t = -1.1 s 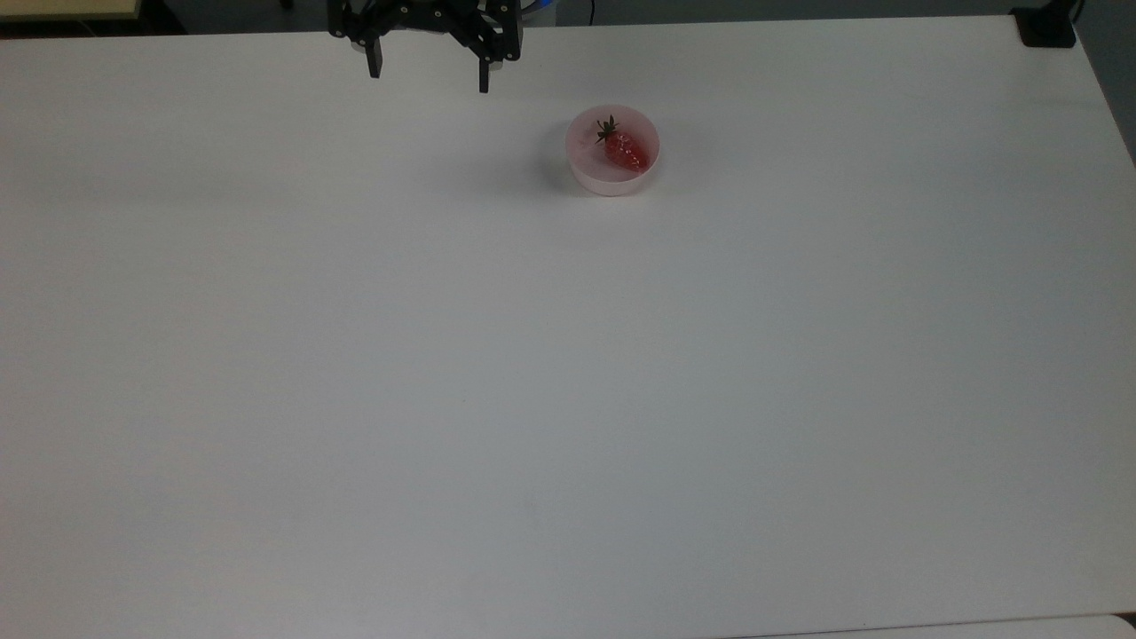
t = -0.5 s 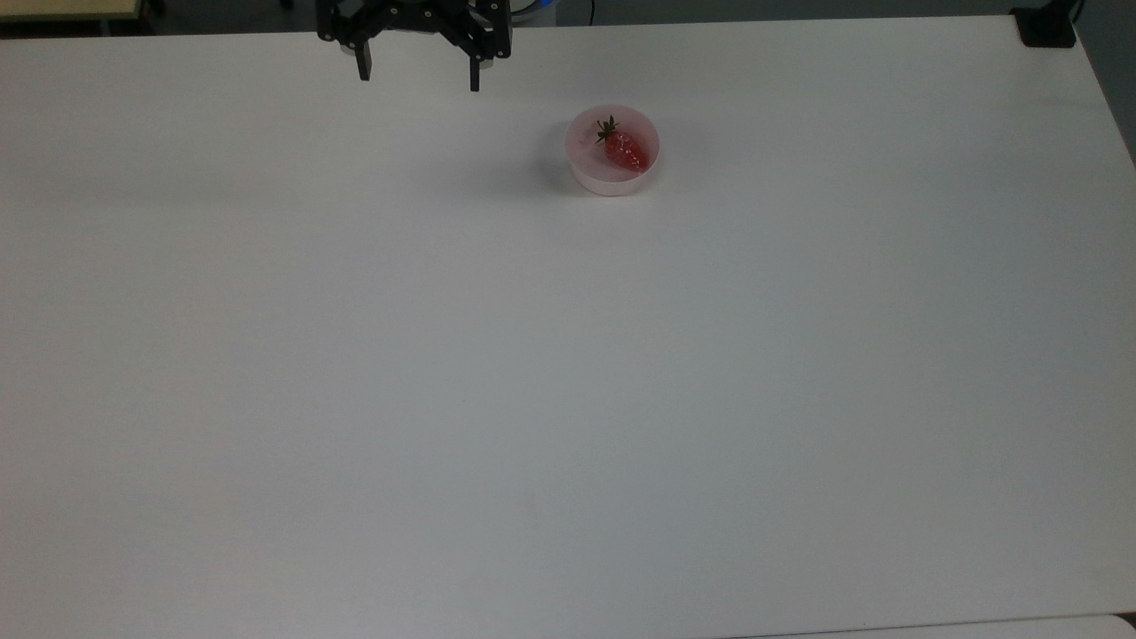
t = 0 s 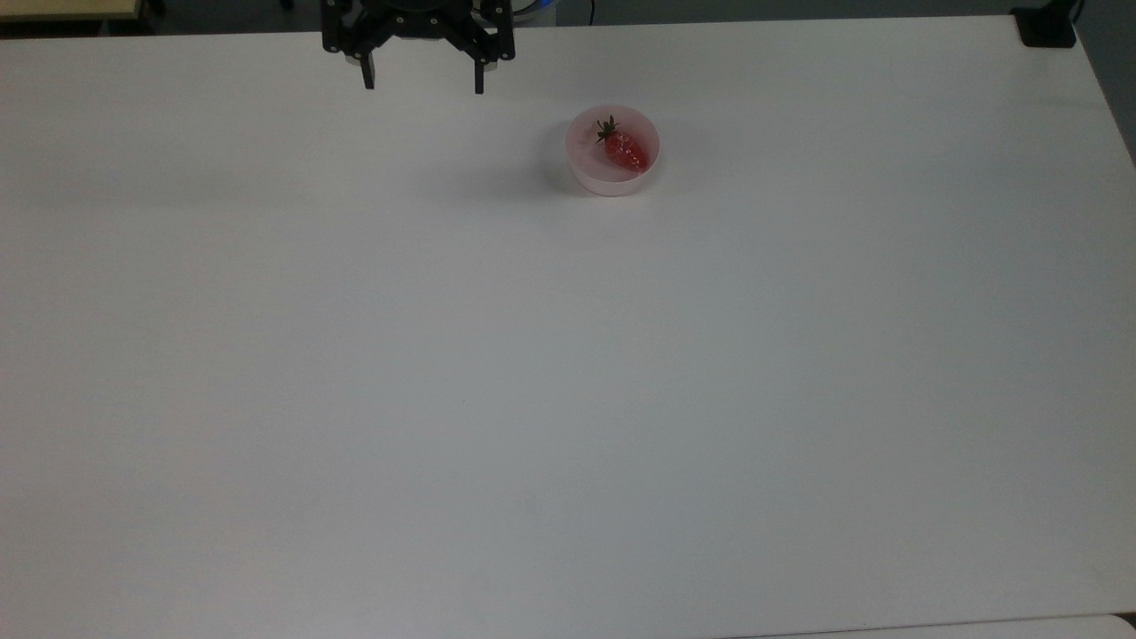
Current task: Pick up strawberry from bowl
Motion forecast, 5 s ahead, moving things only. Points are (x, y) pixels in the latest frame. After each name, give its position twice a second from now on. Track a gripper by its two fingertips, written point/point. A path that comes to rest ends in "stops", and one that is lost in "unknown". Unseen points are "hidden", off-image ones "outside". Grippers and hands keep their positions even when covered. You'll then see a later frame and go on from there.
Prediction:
red toy strawberry: (623, 147) (623, 147) (623, 147) (623, 147) (627, 128) hidden (669, 151) (659, 162) stops
translucent pink bowl: (614, 149) (614, 149) (614, 149) (614, 149) (626, 136) (630, 130) (650, 131) (666, 146) stops
gripper: (375, 83)/(473, 86) (470, 117)/(558, 109) (580, 136)/(647, 122) (609, 143)/(658, 132) (612, 160)/(655, 150) (608, 165)/(651, 155) (607, 167)/(650, 158) (601, 166)/(646, 158) (597, 141)/(643, 125) (635, 129)/(672, 105) (651, 156)/(686, 132)

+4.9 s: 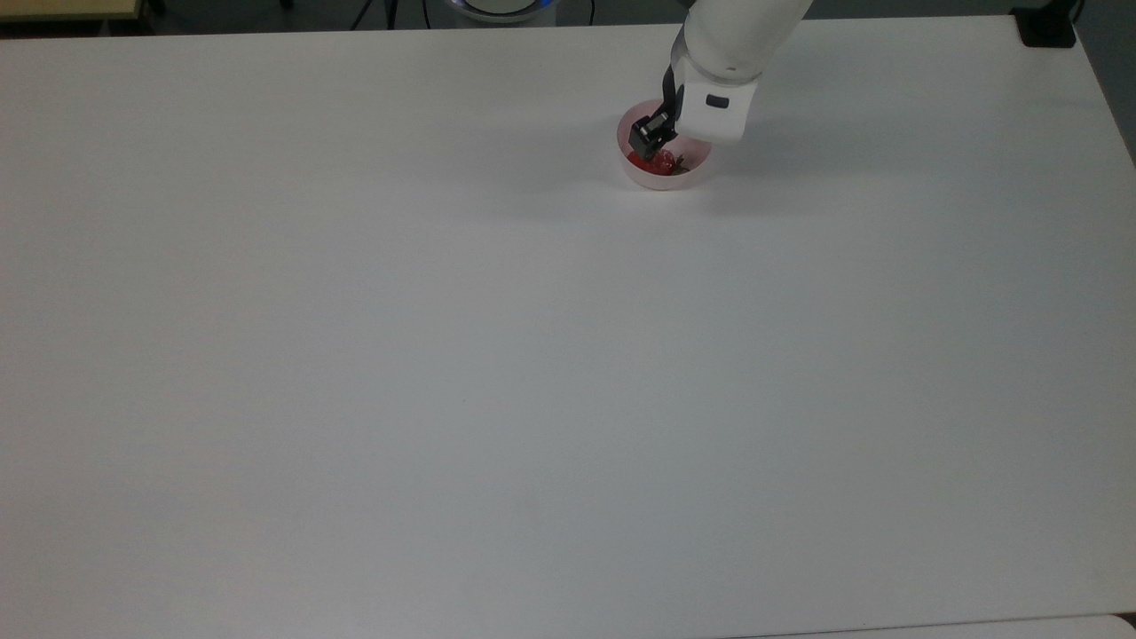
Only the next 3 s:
red toy strawberry: (659, 162) (657, 160) (661, 163) (672, 161) (685, 137) (506, 230) (493, 264)
gripper: (650, 151)/(685, 128) (656, 165)/(690, 141) (647, 175)/(675, 152) (652, 170)/(673, 154) (664, 140)/(690, 124) (482, 236)/(514, 228) (469, 265)/(507, 256)

